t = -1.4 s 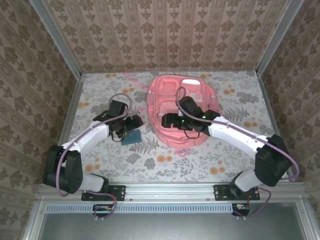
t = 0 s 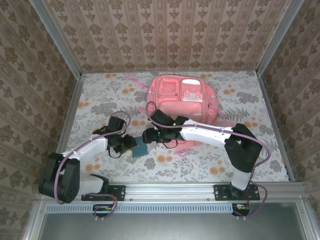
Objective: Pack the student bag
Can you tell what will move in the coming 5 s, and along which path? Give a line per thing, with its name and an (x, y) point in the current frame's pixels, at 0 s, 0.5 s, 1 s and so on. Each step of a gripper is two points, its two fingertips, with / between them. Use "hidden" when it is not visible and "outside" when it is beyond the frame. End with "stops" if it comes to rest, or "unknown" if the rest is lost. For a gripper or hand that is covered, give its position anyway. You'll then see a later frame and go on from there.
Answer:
teal wallet: (139, 146) (139, 146) (138, 146) (143, 136) (174, 115) (211, 107) (217, 112) (217, 114) (215, 116) (205, 118) (196, 112)
robot's left gripper: (129, 148)/(134, 145) (130, 147)/(134, 144) (131, 147)/(134, 145) (121, 140)/(129, 136) (129, 117)/(144, 114) (171, 107)/(181, 117) (183, 119)/(187, 126) (184, 121)/(185, 123) (185, 117)/(185, 117) (191, 102)/(191, 102) (195, 101)/(195, 101)
robot's right gripper: (146, 139)/(157, 139) (143, 144)/(151, 143) (141, 146)/(146, 146) (142, 137)/(143, 137) (182, 109)/(182, 109) (219, 110)/(220, 110) (221, 114)/(221, 114) (221, 115)/(221, 115) (219, 117)/(220, 117) (209, 121)/(209, 121) (202, 112)/(202, 112)

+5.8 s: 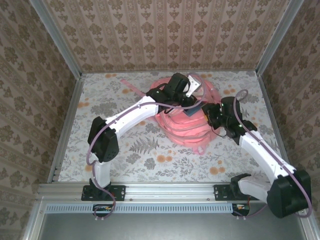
pink backpack: (186, 110) (187, 110) (187, 110) (187, 110) (174, 108) (170, 109) stops
robot's left gripper: (193, 98)/(194, 99) (167, 96)/(176, 98) (162, 105)/(169, 104) (168, 107)/(171, 106) (159, 111)/(159, 111) (155, 115)/(155, 115) stops
robot's right gripper: (202, 108)/(205, 114) (210, 119)/(217, 129) (206, 124)/(214, 133) (204, 126)/(212, 134) (197, 119)/(206, 125) (185, 118)/(196, 120) (162, 130)/(171, 131) (163, 127)/(171, 131) (168, 128)/(171, 129) (167, 127)/(174, 130) (172, 129)/(172, 129)

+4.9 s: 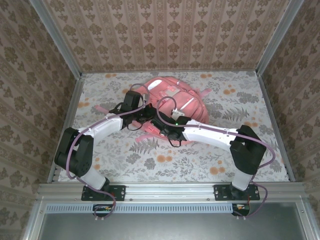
pink backpack: (170, 109) (167, 108) (167, 108) (167, 109) (167, 108) (163, 109) (156, 110) (152, 112) (151, 113) (151, 113) (157, 114)
robot's left gripper: (157, 114)/(157, 114) (155, 114)/(155, 114) (154, 114)/(154, 114) (154, 114)/(154, 114) (154, 114)/(154, 114) (152, 113)/(152, 113) (126, 114)/(131, 110) (125, 126)/(129, 120) (134, 125)/(135, 122) (135, 125)/(135, 125) (134, 122)/(134, 122)
robot's right gripper: (170, 129)/(171, 129) (182, 128)/(185, 128) (174, 132)/(183, 129) (171, 129)/(179, 127) (172, 130)/(180, 129) (177, 130)/(177, 129) (154, 133)/(154, 133) (139, 134)/(140, 134) (139, 134)/(139, 134) (166, 125)/(166, 125) (170, 128)/(170, 128)

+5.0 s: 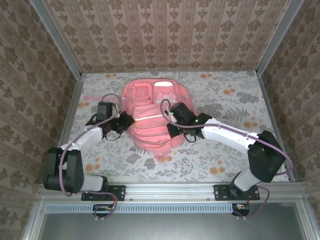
pink backpack: (157, 114) (157, 114) (158, 114) (159, 114) (161, 112) (164, 111) stops
robot's left gripper: (134, 122)/(134, 122) (122, 119)/(128, 113) (132, 123)/(135, 120) (134, 122)/(134, 121) (137, 120)/(137, 120) (117, 113)/(130, 105) (89, 113)/(106, 105) (87, 118)/(105, 113) (93, 116)/(111, 114) stops
robot's right gripper: (170, 128)/(170, 128) (149, 136)/(150, 136) (147, 135)/(147, 135) (164, 130)/(164, 130) (171, 123)/(171, 123) (184, 108)/(199, 108) (220, 99)/(241, 104) (226, 112)/(245, 117) (219, 109)/(237, 111) stops

